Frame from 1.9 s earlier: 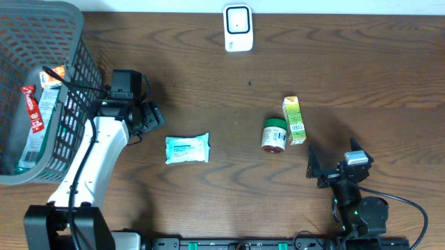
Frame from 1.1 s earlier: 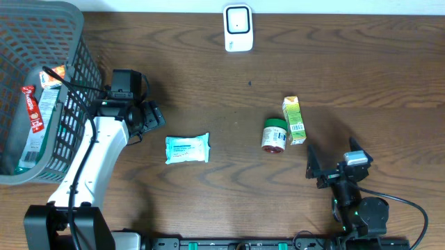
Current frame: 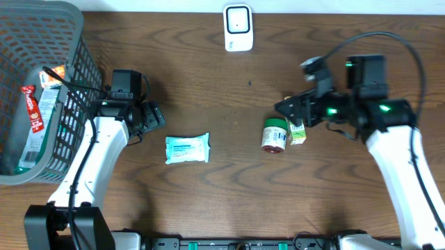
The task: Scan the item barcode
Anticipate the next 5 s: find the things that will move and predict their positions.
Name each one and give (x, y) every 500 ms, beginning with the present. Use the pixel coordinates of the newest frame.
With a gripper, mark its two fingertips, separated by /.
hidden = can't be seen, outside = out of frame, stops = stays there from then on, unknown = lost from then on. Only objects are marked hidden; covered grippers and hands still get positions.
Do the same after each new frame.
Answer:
robot's right gripper: (278, 105)/(295, 99) (208, 143)/(221, 123) (195, 160)/(201, 143) (192, 158)/(196, 141) (191, 156)/(193, 147) (192, 152)/(192, 152) (191, 158)/(199, 146) (183, 165)/(190, 151) (184, 162)/(189, 153) (185, 148)/(185, 148) (190, 146)/(190, 146)

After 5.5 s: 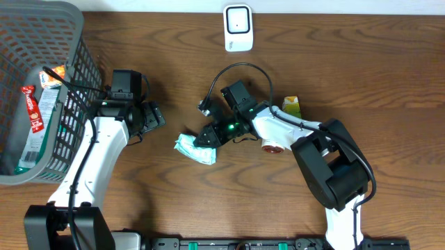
light teal wipes packet: (195, 149) (196, 154) (196, 154) (196, 154) (196, 154) (196, 154) (199, 151) (220, 134) (237, 127) (239, 126) (241, 127)
robot's right gripper: (196, 143)/(200, 141) (203, 136)/(211, 131) (197, 141)/(197, 141) (201, 152)/(201, 152) (206, 146)/(207, 145) (190, 151)/(206, 136) (194, 160)/(208, 145) (218, 136)/(235, 126) (229, 130)/(252, 122) (229, 112)/(241, 108) (226, 106)/(229, 105)

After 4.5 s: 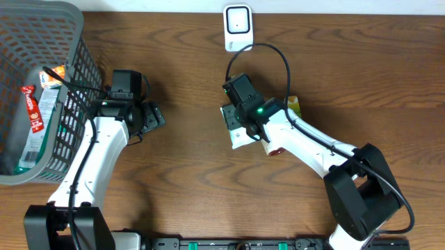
robot's left gripper: (124, 132)/(154, 118) (124, 132)/(154, 118) (124, 132)/(154, 118) (124, 132)/(154, 118) (124, 132)/(154, 118) (124, 132)/(154, 118) (124, 132)/(154, 118) (124, 132)/(154, 118) (128, 127)/(157, 113) (134, 89)/(148, 83) (20, 37)/(39, 22)
robot's right gripper: (229, 112)/(241, 108) (226, 106)/(229, 105) (236, 111)/(243, 110) (312, 97)/(339, 99) (375, 114)/(416, 131) stops

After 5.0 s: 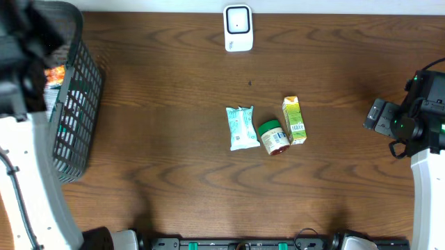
red stick sachet: hidden hidden hidden (34, 108) (36, 107) (13, 94) (84, 80) (164, 87) (218, 124) (222, 129) (222, 131)
robot's left gripper: (20, 37)/(39, 22) outside/(17, 65) (18, 100)/(36, 92) (25, 112)/(42, 103) (38, 108)/(42, 105) (4, 81)/(5, 80) (53, 59)/(54, 58) (187, 93)/(187, 92) (223, 125)/(224, 125) (224, 132)/(228, 130) (217, 126)/(226, 122)

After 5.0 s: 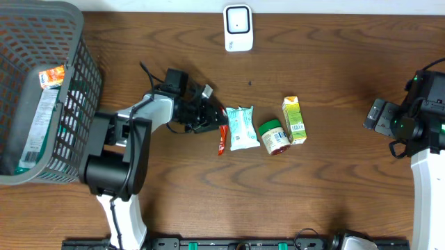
red stick sachet: (222, 131) (222, 131) (222, 131) (222, 131) (222, 131) (222, 129) (222, 127) (221, 125) (230, 128) (238, 131) (238, 131)
robot's left gripper: (217, 126)/(226, 122) (217, 117)/(218, 117) (219, 127)/(225, 127) (216, 130)/(224, 130) (216, 130)/(223, 130) (217, 129)/(225, 130) (218, 131)/(223, 132) (222, 126)/(223, 126) (243, 131)/(243, 131) (238, 135)/(244, 132) (233, 132)/(243, 129)

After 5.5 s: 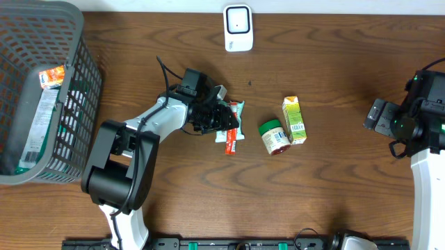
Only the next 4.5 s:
light teal wipes packet: (230, 122) (226, 121) (221, 120) (218, 119) (218, 119) (233, 125) stops
red stick sachet: (232, 128) (227, 128) (223, 128) (220, 128) (220, 128) (235, 134) stops
robot's left gripper: (224, 128)/(236, 126) (215, 125)/(230, 123) (203, 113)/(207, 113) (192, 109)/(194, 109) (204, 116)/(206, 115) (219, 122)/(222, 122) (194, 87)/(215, 87) (29, 26)/(57, 11) (8, 79)/(24, 60) (31, 87)/(44, 72)

